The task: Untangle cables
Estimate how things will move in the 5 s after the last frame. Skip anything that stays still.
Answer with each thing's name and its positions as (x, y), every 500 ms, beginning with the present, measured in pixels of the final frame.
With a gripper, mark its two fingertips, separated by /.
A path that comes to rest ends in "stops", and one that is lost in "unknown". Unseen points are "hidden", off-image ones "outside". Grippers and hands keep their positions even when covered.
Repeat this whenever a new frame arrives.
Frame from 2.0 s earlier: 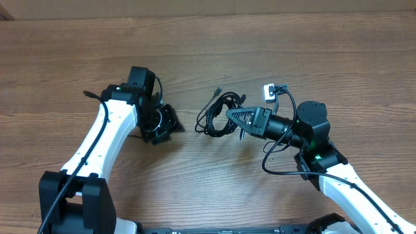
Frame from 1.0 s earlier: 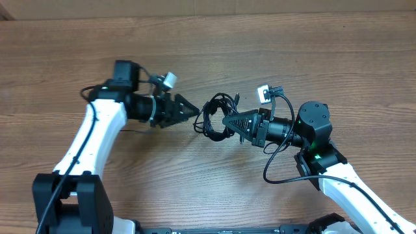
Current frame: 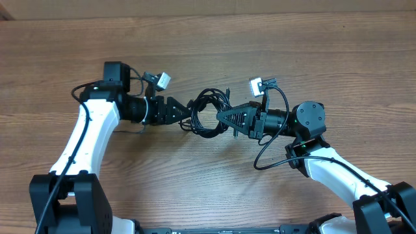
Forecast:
black cable bundle: (208, 114) (208, 114) (208, 114) (209, 114) (213, 115) (216, 115) (217, 117) (215, 118) (217, 115) (218, 110) (220, 106)
robot's left gripper: (181, 115)/(191, 113) (181, 117)/(192, 114) (165, 124)/(176, 119) (176, 120)/(188, 118) (183, 126)/(198, 124) (188, 126)/(204, 125) (198, 132)/(209, 129) (195, 135)/(202, 133) (169, 122)/(183, 116) (170, 124)/(186, 102) (193, 135)/(208, 104)
robot's right gripper: (219, 114)/(219, 114) (219, 114)/(219, 114) (219, 114)/(219, 114) (219, 114)/(219, 114) (219, 114)/(219, 114) (219, 114)/(219, 114) (218, 116)/(218, 116) (216, 118)/(216, 118) (219, 115)/(219, 115) (224, 103)/(224, 103) (226, 98)/(226, 98)

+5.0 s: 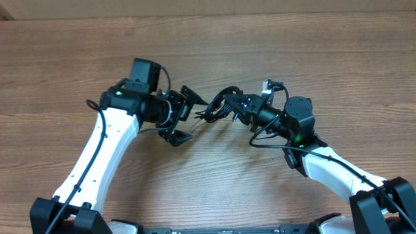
black cable bundle: (220, 106) (216, 110) (211, 114) (208, 118) (205, 123) (204, 129) (207, 135) (209, 141) (209, 143) (209, 139) (208, 134)
robot's left gripper: (193, 135)/(208, 104) (203, 125)/(206, 117) (195, 114)/(196, 113) (189, 108)/(190, 108) (185, 117)/(186, 117) (191, 124)/(191, 125) (196, 128)/(197, 128) (201, 132)/(201, 132) (199, 131)/(200, 131) (206, 128)/(207, 129) (197, 124)/(198, 124)
robot's right gripper: (226, 98)/(226, 98) (221, 99)/(221, 99) (222, 117)/(223, 120) (218, 127)/(230, 133) (226, 125)/(233, 119) (220, 133)/(232, 123) (211, 141)/(222, 129) (218, 134)/(219, 134) (213, 140)/(213, 139) (212, 143)/(212, 143) (214, 155)/(220, 142)

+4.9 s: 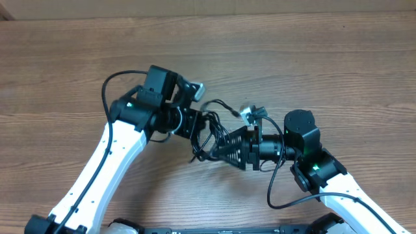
black cable bundle: (210, 134) (202, 132) (205, 134) (206, 135) (206, 134) (202, 125) (187, 120) (195, 119) (199, 119) (192, 125) (200, 128)
robot's left gripper: (202, 125)/(203, 125) (189, 124)/(190, 124) (194, 126)/(195, 126) (193, 126)/(193, 126) (193, 128)/(193, 128) (169, 118)/(170, 118) (166, 117)/(166, 117) (174, 116)/(175, 116) (184, 117)/(184, 117) (164, 123)/(164, 123) (179, 130)/(179, 130)
robot's right gripper: (214, 152)/(218, 142) (216, 146)/(228, 136) (210, 138)/(215, 134) (207, 139)/(207, 139) (212, 136)/(212, 136) (233, 132)/(237, 132) (231, 130)/(237, 129) (207, 150)/(213, 145) (206, 139)/(206, 139) (205, 151)/(205, 151) (224, 132)/(224, 132)

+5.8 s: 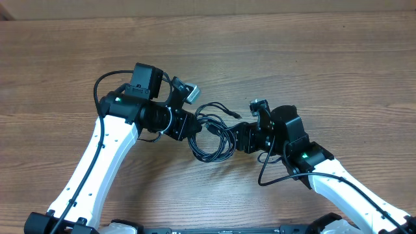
black cable bundle: (212, 134) (203, 132) (194, 131) (197, 131) (209, 132) (217, 130) (218, 130) (216, 132) (212, 137) (211, 135) (207, 136)
robot's left gripper: (199, 128)/(200, 128) (180, 122)/(181, 122) (175, 122)/(175, 122) (182, 126)/(183, 126) (199, 126)/(200, 126) (210, 124)/(210, 124) (214, 123)/(214, 123) (205, 119)/(206, 119) (198, 125)/(198, 125) (194, 125)/(194, 125) (191, 129)/(191, 129)
robot's right gripper: (224, 132)/(236, 129) (224, 145)/(246, 143) (212, 151)/(224, 144) (209, 141)/(216, 127) (209, 136)/(220, 130) (212, 134)/(221, 131) (216, 130)/(217, 130) (214, 141)/(214, 141) (213, 145)/(213, 145) (213, 137)/(213, 137) (223, 127)/(225, 126)

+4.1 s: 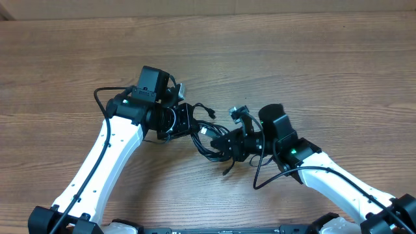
black cable bundle: (211, 138) (211, 135) (206, 136) (204, 135) (204, 133) (206, 134) (209, 136) (214, 139) (206, 140) (204, 138) (205, 131)
robot's left gripper: (196, 127)/(196, 127) (194, 125)/(195, 125) (189, 129)/(190, 129) (189, 127)/(189, 127) (187, 126)/(187, 126) (194, 128)/(194, 128) (200, 130)/(200, 130) (201, 137)/(202, 137) (185, 137)/(186, 137) (188, 131)/(188, 131) (191, 124)/(191, 124)
robot's right gripper: (214, 142)/(214, 142) (213, 135)/(213, 135) (229, 126)/(233, 124) (226, 124)/(233, 121) (207, 138)/(221, 127) (212, 131)/(229, 120) (212, 131)/(230, 121) (219, 127)/(240, 118) (233, 122)/(257, 119) (229, 131)/(257, 128) (217, 138)/(243, 132)

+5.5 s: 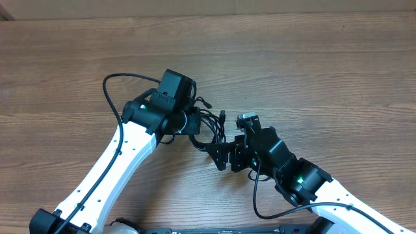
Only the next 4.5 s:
black cable bundle: (207, 128) (204, 142) (206, 151) (206, 154) (202, 154) (202, 150) (212, 139) (217, 128) (207, 121) (199, 121)
robot's left gripper: (192, 123)/(192, 123) (197, 126)/(197, 127) (195, 140)/(195, 140) (208, 143)/(208, 143) (199, 141)/(199, 141) (199, 138)/(200, 138) (210, 130)/(210, 130) (214, 111)/(214, 111) (197, 104)/(197, 104) (183, 106)/(183, 106)
robot's right gripper: (209, 147)/(235, 139) (209, 149)/(235, 141) (210, 150)/(235, 137) (206, 161)/(225, 145) (210, 153)/(226, 142) (219, 165)/(232, 159) (218, 162)/(231, 158) (218, 158)/(232, 156) stops

